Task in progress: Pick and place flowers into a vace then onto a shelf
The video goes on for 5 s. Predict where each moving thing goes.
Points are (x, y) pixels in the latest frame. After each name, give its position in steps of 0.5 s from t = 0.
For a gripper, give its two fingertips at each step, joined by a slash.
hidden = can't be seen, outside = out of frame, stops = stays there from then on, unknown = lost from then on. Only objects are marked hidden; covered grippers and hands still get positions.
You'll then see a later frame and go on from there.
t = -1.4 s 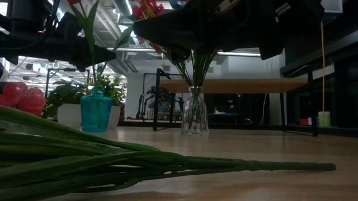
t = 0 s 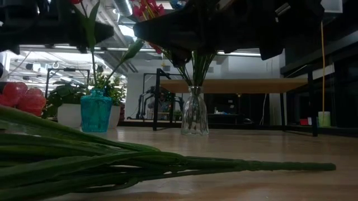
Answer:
orange flower bunch: (106, 148) (106, 148) (106, 148) (106, 148) (106, 148) (106, 148) (106, 148) (106, 148) (106, 148) (111, 145) (108, 117)
robot's left gripper: (115, 34)/(114, 30) (116, 18)/(116, 17) outside outside outside outside outside outside outside outside outside
robot's right gripper: (135, 33)/(135, 33) (146, 16)/(146, 16) outside outside outside outside outside (230, 94)/(209, 100) (232, 196)/(215, 175) (232, 196)/(230, 193) (238, 167)/(237, 167)

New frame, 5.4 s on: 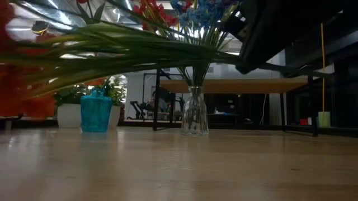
orange flower bunch: (103, 60) hidden hidden hidden hidden (171, 3) (172, 3) (172, 2) (169, 1) (151, 1) (114, 2)
robot's left gripper: outside outside outside (100, 14)/(98, 11) (127, 3)/outside outside outside outside outside outside outside
robot's right gripper: (245, 75)/(244, 75) (235, 39)/(234, 40) outside outside outside outside outside outside outside outside outside

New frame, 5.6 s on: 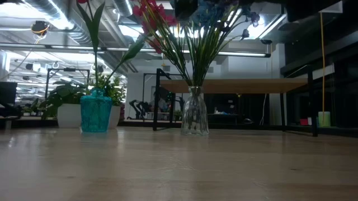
orange flower bunch: (70, 3) (52, 3) (62, 3) (70, 3) (75, 3) (74, 3) (73, 3) (80, 5) (88, 7) (96, 12) (101, 20)
robot's left gripper: outside outside outside outside outside outside outside outside (88, 1)/(88, 0) (99, 13)/(99, 12) (105, 30)/(105, 30)

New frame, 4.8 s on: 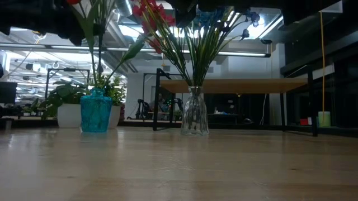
orange flower bunch: (101, 20) (101, 21) (103, 36) (103, 43) (103, 50) (107, 55) (110, 58) (112, 59) stops
blue glass vase: (96, 112) (96, 112) (96, 112) (91, 112) (87, 112) stops
red tulip with leaves: (97, 47) (97, 47) (95, 47) (91, 47) (87, 47) stops
robot's left gripper: (105, 29)/(105, 29) (104, 31)/(104, 31) (106, 48)/(106, 48) (104, 57)/(104, 57) (100, 67)/(100, 67) (101, 68)/(100, 67) (102, 64)/(100, 61) (102, 56)/(101, 52) (98, 37)/(97, 33) (93, 4)/outside outside

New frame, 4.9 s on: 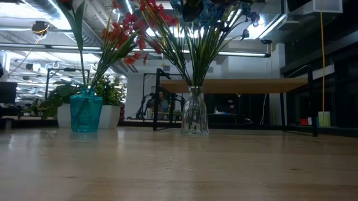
robot's left gripper: outside outside outside (83, 7)/(83, 7) (91, 35)/(91, 35) (91, 52)/(91, 52) (91, 57)/(91, 57) (87, 48)/(87, 48) (89, 63)/(89, 63) (89, 67)/(87, 60) (90, 72)/(87, 67)

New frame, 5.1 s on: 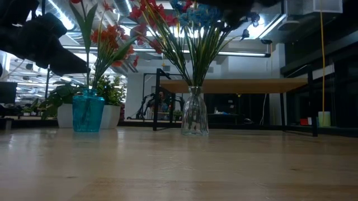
robot's right gripper: outside (224, 33)/(224, 33) (226, 58)/(224, 62) (215, 69)/(215, 76) (207, 76)/(210, 83) (192, 89)/(200, 93) (187, 89)/(196, 92) (185, 90)/(193, 93) (184, 91)/(192, 95) stops

